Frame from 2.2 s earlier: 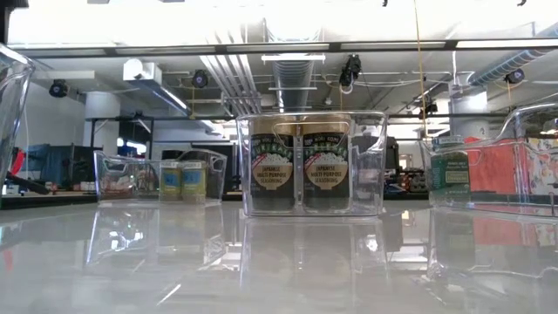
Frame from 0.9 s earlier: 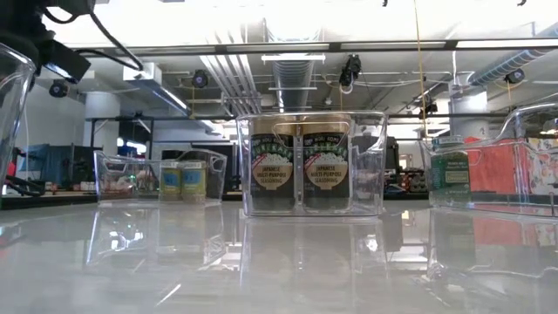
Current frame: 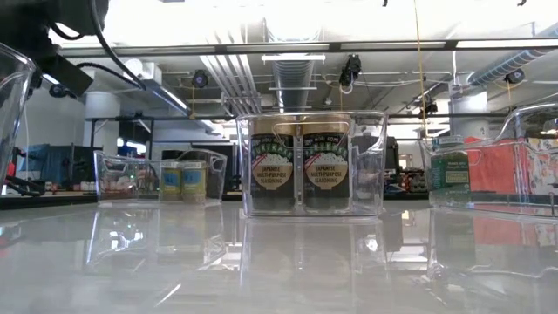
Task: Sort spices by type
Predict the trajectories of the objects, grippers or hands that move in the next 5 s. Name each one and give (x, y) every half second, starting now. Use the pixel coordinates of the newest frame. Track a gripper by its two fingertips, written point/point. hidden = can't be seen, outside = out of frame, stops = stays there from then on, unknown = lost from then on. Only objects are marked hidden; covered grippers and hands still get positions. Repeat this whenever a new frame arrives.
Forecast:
green-labelled oregano jar: hidden (5, 142) (79, 103) (152, 63) (219, 81) (271, 130) (282, 141) (294, 152) (298, 157) stops
robot's left gripper: outside outside (97, 6)/outside outside (222, 74)/(216, 51) (261, 102)/(261, 92) (279, 123)/(282, 115) (293, 123)/(301, 112) (289, 67)/(293, 39) outside (169, 57)/(155, 37)
robot's right gripper: outside outside outside outside outside outside outside outside outside outside outside/(297, 30)

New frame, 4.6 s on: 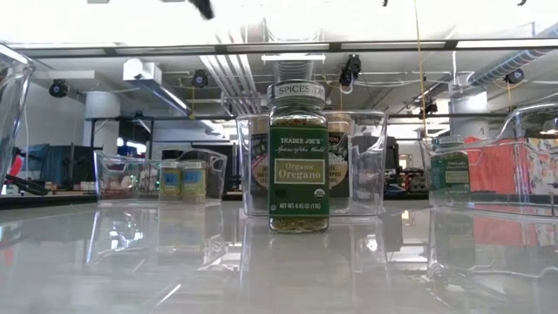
green-labelled oregano jar: (298, 157) (298, 157) (298, 157) (298, 157) (300, 139) (352, 51) (410, 38) (466, 48) (491, 70) (502, 101) (499, 119)
robot's left gripper: (207, 18)/(192, 1) (161, 69)/(147, 51) (150, 106)/(136, 95) (155, 113)/(141, 102) (159, 111)/(145, 102) (156, 110)/(140, 102) (158, 108)/(143, 102) (167, 93)/(153, 77) (176, 90)/(158, 82) (182, 89)/(172, 84) (205, 86)/(211, 81)
robot's right gripper: outside (290, 2)/(295, 49) (289, 55)/(289, 92) (284, 102)/(285, 123) (288, 110)/(284, 123) outside/(318, 7) (392, 2)/(382, 15) (464, 27)/(451, 35) (482, 54)/(470, 59) (504, 81)/(486, 86) (508, 111)/(489, 113)

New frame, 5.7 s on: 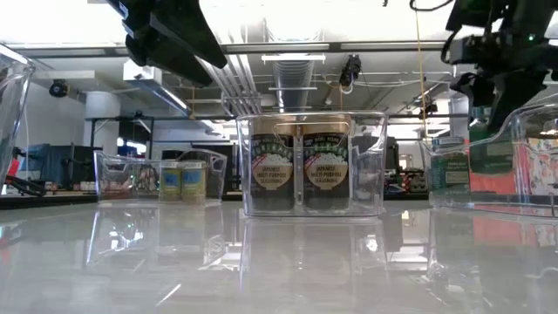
green-labelled oregano jar: (491, 139) (488, 160) (485, 166) (482, 169) (481, 171) stops
robot's right gripper: (489, 124)/(472, 126) (486, 142)/(471, 144) (480, 149)/(465, 150) (481, 155)/(465, 156) (476, 155)/(460, 156) (473, 150)/(455, 150) (482, 112)/(463, 119) (524, 124)/(505, 133) (515, 134)/(501, 140) (501, 139)/(489, 143) (517, 134)/(502, 139)

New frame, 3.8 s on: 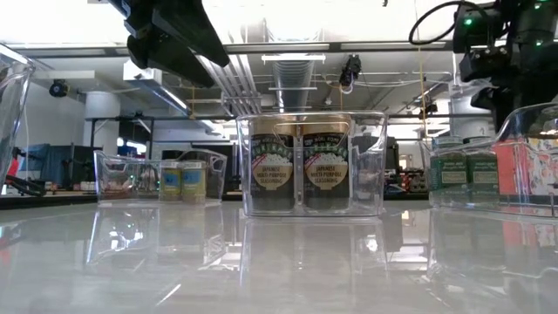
robot's left gripper: (212, 84)/(225, 65) (213, 84)/(225, 64) (213, 84)/(226, 64) (214, 83)/(227, 64) (215, 83)/(229, 66) (215, 83)/(229, 66) (216, 79)/(231, 60) (217, 62)/(230, 42) (229, 30)/(239, 3) (223, 35)/(230, 14) (195, 8)/outside
robot's right gripper: (518, 131)/(503, 138) (510, 138)/(497, 143) (505, 140)/(491, 144) (517, 101)/(503, 114) (495, 113)/(486, 121) (468, 125)/(461, 128) (465, 135)/(459, 138) (465, 138)/(458, 141) (471, 138)/(465, 140) (470, 138)/(463, 140) (450, 99)/(445, 101)

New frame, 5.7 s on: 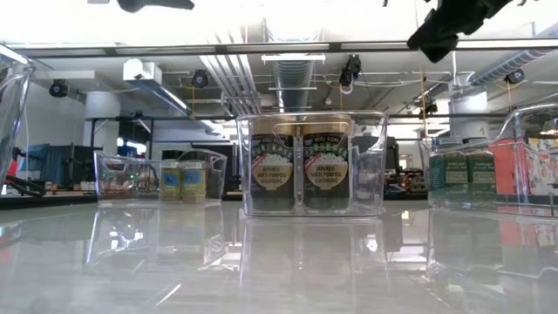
robot's left gripper: (193, 4)/outside (192, 36)/(190, 6) (175, 93)/(180, 77) (167, 119)/(171, 105) (154, 111)/(154, 103) (148, 89)/(143, 75) (148, 99)/(143, 86) (144, 80)/(121, 64) (145, 84)/(123, 71) (142, 93)/(116, 81) (142, 95)/(116, 84)
robot's right gripper: (408, 43)/(408, 43) (428, 25)/(428, 25) (435, 35)/(434, 35) (434, 48)/(434, 49) (444, 28)/(444, 28) (464, 12)/(463, 12) (459, 52)/(458, 53) (455, 80)/(454, 80) stops

